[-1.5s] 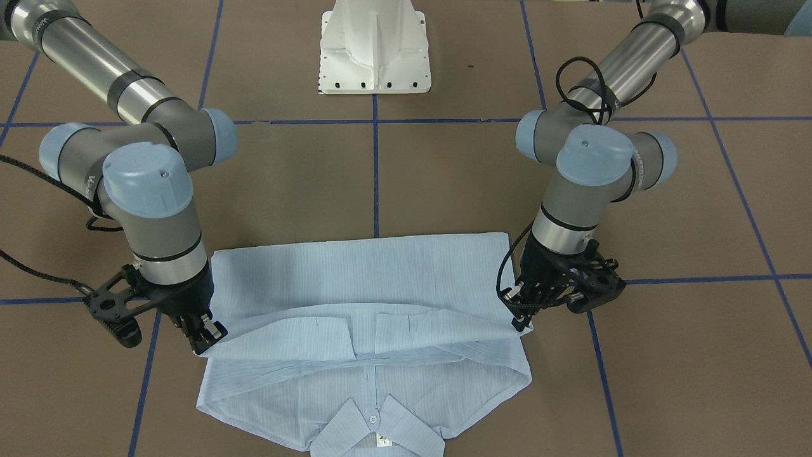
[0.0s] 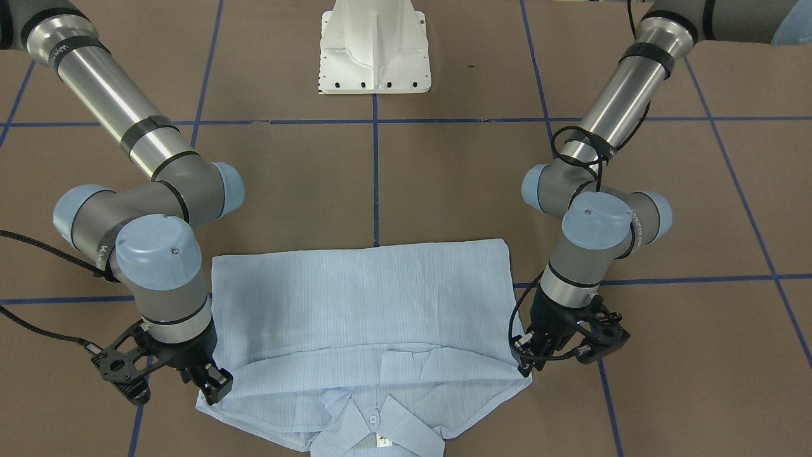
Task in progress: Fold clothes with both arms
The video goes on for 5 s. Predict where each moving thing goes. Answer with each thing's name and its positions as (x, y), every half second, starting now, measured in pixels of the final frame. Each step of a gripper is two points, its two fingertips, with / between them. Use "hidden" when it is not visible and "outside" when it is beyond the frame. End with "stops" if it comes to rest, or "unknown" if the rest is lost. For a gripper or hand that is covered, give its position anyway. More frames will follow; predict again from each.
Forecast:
light blue striped shirt: (363, 341) (363, 341) (363, 341) (363, 341) (359, 331) (337, 273) (314, 214) (302, 181) stops
robot's left gripper: (534, 368)/(523, 373) (545, 372)/(532, 378) (550, 368)/(537, 374) (553, 365)/(540, 371) (553, 365)/(540, 371) (552, 361)/(539, 366) (538, 346)/(525, 350) (488, 270)/(474, 273) (454, 201)/(436, 205) (432, 176)/(413, 182) (423, 178)/(406, 183)
robot's right gripper: (213, 398)/(193, 381) (214, 324)/(180, 300) (234, 271)/(205, 249) (236, 276)/(209, 255) (229, 273)/(221, 266) (227, 221)/(226, 221) (249, 94)/(249, 94) (269, 14)/(257, 7) (275, 38)/(242, 15) (259, 137)/(230, 109) (240, 179)/(211, 153)

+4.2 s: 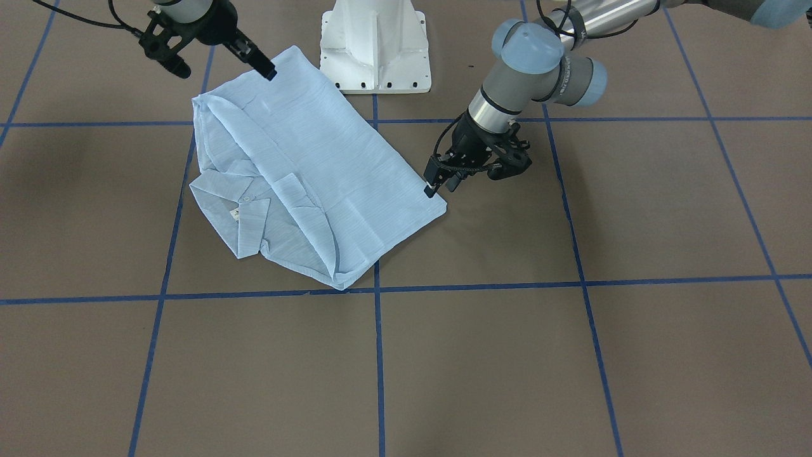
light blue striped shirt: (303, 178) (303, 178) (303, 178) (327, 204) (356, 236) (375, 257) stops
robot's left gripper: (446, 190)/(427, 194) (426, 175)/(407, 181) (417, 180)/(406, 184) (418, 196)/(418, 196) (450, 270)/(450, 270) (468, 353)/(462, 355) (511, 310)/(475, 314) (536, 277)/(498, 276) (543, 269)/(506, 268) stops
robot's right gripper: (272, 80)/(241, 53) (244, 169)/(216, 143) (237, 181)/(209, 154) (236, 182)/(208, 155) (239, 181)/(210, 154) (252, 182)/(222, 157) (316, 176)/(281, 157) (363, 146)/(322, 138) (377, 151)/(337, 151) (367, 151)/(329, 153) (339, 146)/(300, 146)

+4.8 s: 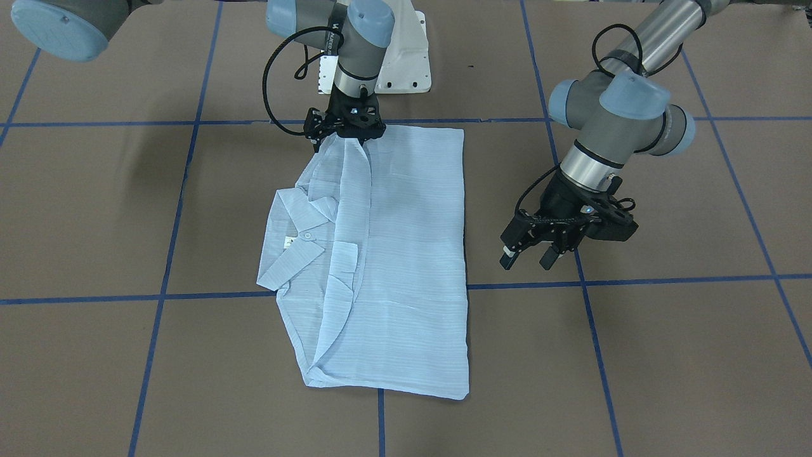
robot's right gripper: (356, 151)/(318, 151) (307, 134)/(266, 133) (301, 128)/(259, 126) (338, 134)/(300, 120) (352, 142)/(334, 118) (360, 146)/(349, 121) (357, 145)/(347, 120) (357, 143)/(347, 118) (354, 138)/(349, 125) (352, 132)/(352, 131) (340, 127)/(340, 127)

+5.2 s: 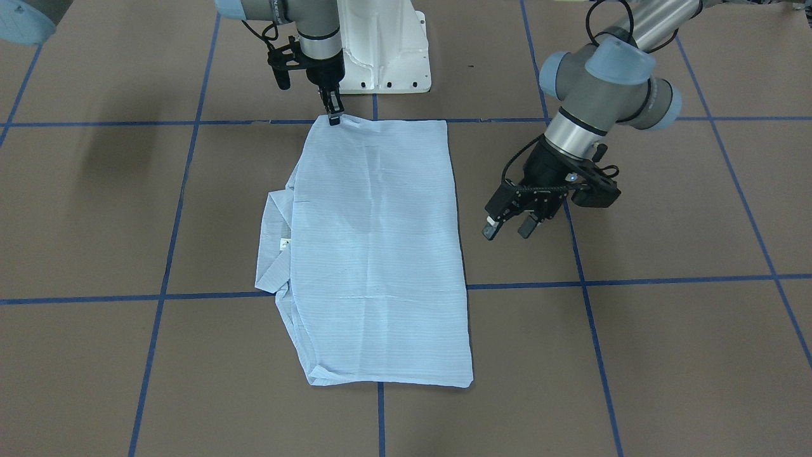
light blue striped shirt: (372, 254) (370, 251) (368, 249) (367, 246) (367, 246) (367, 246) (366, 246) (365, 245) (364, 243) (363, 248) (365, 272)
robot's left gripper: (520, 237)/(487, 238) (468, 160)/(441, 161) (443, 123)/(418, 128) (437, 114)/(415, 121) (436, 113)/(415, 122) (431, 113)/(414, 120) (422, 117)/(420, 117) (417, 106)/(417, 106) (411, 90)/(411, 90) (419, 140)/(419, 140) (437, 214)/(437, 214)
robot's right gripper: (335, 125)/(335, 125) (324, 122)/(324, 122) (324, 120)/(324, 120) (324, 120)/(324, 119) (324, 120)/(324, 119) (324, 119)/(324, 119) (324, 119)/(324, 119) (323, 114)/(323, 114) (320, 105)/(320, 104) (310, 146)/(310, 146) (309, 217)/(309, 216)

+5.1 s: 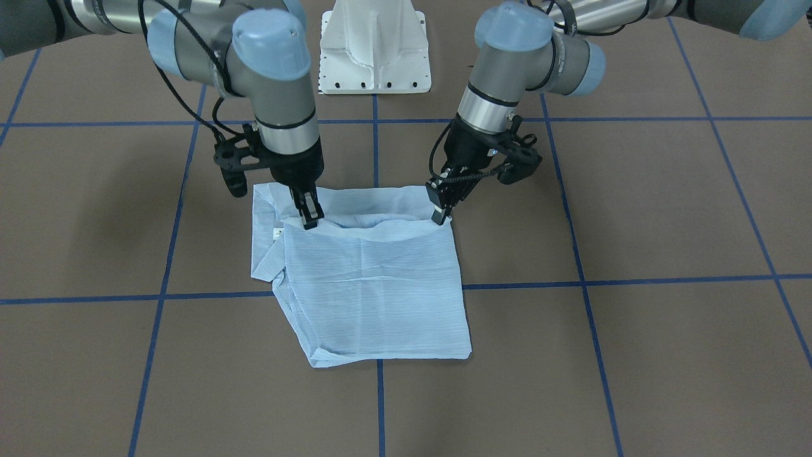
light blue striped shirt: (365, 274) (367, 280) (369, 287) (369, 291) stops
robot's left gripper: (438, 224)/(438, 225) (454, 300)/(454, 300) (464, 332)/(464, 332) (468, 346)/(468, 347) (499, 362)/(481, 373) (539, 335)/(515, 340) (635, 288)/(591, 280) (762, 244)/(708, 226) outside/(807, 187) outside outside
robot's right gripper: (311, 228)/(311, 227) (321, 303)/(321, 302) (321, 332)/(321, 332) (326, 359)/(324, 355) (328, 400)/(301, 365) (245, 387)/(206, 354) (81, 347)/(32, 329) outside outside outside outside

